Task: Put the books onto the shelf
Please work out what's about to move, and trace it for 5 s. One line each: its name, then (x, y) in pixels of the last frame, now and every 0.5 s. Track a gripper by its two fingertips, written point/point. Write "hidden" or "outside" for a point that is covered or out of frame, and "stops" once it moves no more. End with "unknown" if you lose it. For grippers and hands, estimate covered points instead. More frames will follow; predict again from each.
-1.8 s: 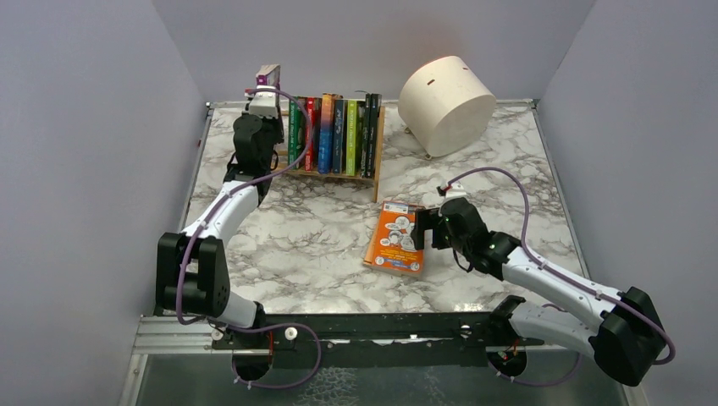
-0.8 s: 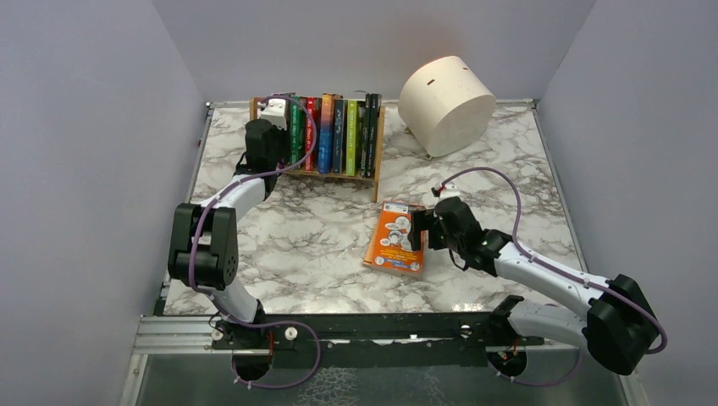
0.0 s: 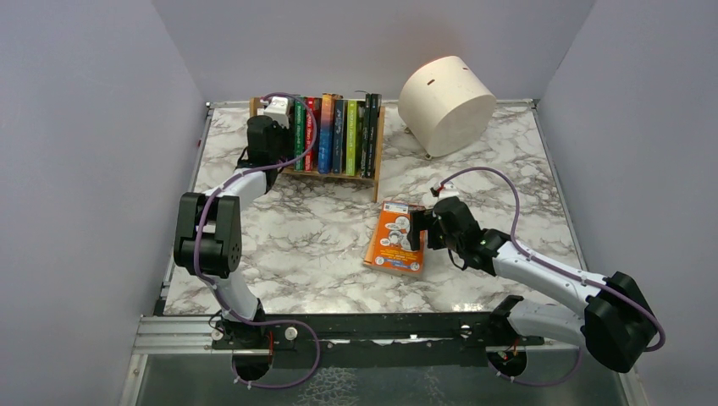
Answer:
robot's left gripper: (285, 134)/(291, 134) (288, 134)/(296, 135) (281, 125)/(296, 126) (264, 122)/(282, 122) (314, 171)/(330, 176) (343, 209)/(357, 217) (356, 231)/(383, 237) (366, 232)/(391, 237) stops
robot's right gripper: (409, 235)/(440, 230) (409, 235)/(439, 230) (409, 235)/(439, 229) (414, 231)/(447, 228) (429, 231)/(463, 233) (431, 232)/(466, 236) (428, 234)/(462, 236) (425, 234)/(459, 235) (416, 231)/(449, 230) (413, 231)/(445, 229) (411, 231)/(442, 228)

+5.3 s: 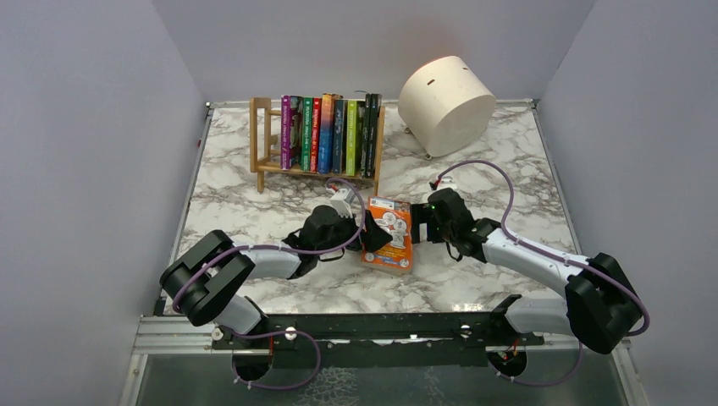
bright orange illustrated book: (388, 234) (388, 233) (392, 232) (394, 234) (361, 189) (319, 133) (274, 95) (259, 98) (267, 108) (271, 123) (274, 131)
robot's left gripper: (370, 233)/(393, 237) (373, 233)/(393, 237) (383, 232)/(398, 236) (386, 236)/(390, 236) (381, 228)/(385, 229) (332, 154)/(340, 157) (253, 112)/(262, 113) (255, 114)/(263, 114) (261, 116)/(269, 117) (268, 130)/(275, 130) (272, 134)/(279, 134)

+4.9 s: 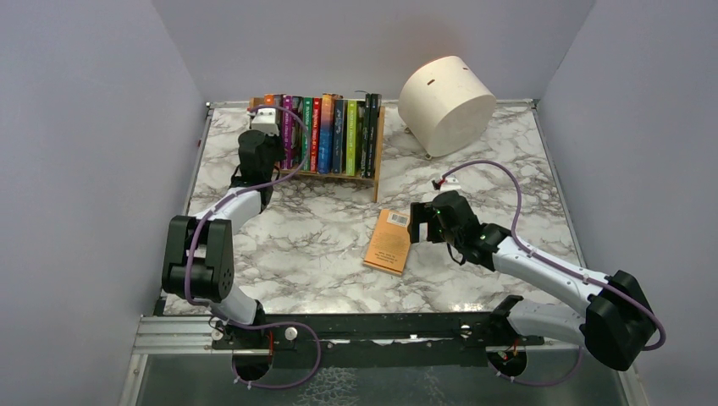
purple book: (291, 132) (296, 133) (302, 133) stops
bright orange illustrated book: (273, 131) (278, 132) (284, 132) stops
robot's left gripper: (272, 134)/(278, 134) (278, 134)/(284, 134) (284, 132)/(291, 132) (281, 129)/(299, 129) (272, 114)/(292, 115) (311, 161)/(335, 166) (341, 202)/(363, 210) (352, 226)/(374, 233) (361, 226)/(382, 233) stops
robot's right gripper: (409, 227)/(441, 223) (409, 229)/(441, 224) (409, 229)/(441, 225) (410, 230)/(442, 226) (410, 229)/(442, 225) (415, 237)/(447, 235) (415, 239)/(448, 238) (415, 239)/(447, 238) (411, 231)/(442, 232) (395, 243)/(421, 245) (388, 246)/(410, 249)

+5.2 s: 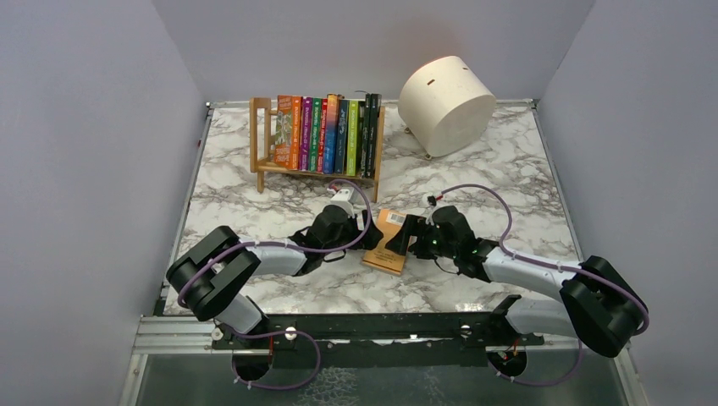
robot's left gripper: (360, 230)/(381, 233) (362, 231)/(383, 233) (363, 231)/(384, 233) (366, 232)/(386, 234) (370, 233)/(389, 234) (371, 233)/(389, 234) (372, 233)/(390, 235) stops

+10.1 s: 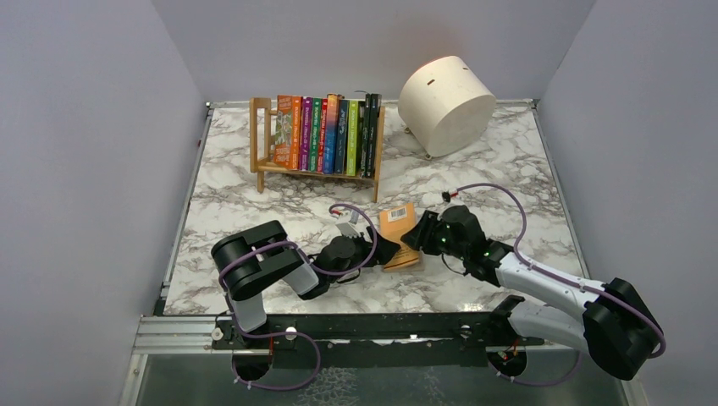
robot's right gripper: (402, 238)/(412, 240) (399, 237)/(409, 239) (398, 235)/(408, 237) (397, 236)/(406, 237) (394, 236)/(404, 238) (394, 239)/(404, 241) (394, 238)/(403, 240) (389, 239)/(398, 240) (386, 240)/(395, 242) (387, 233)/(396, 234) (385, 233)/(394, 234)

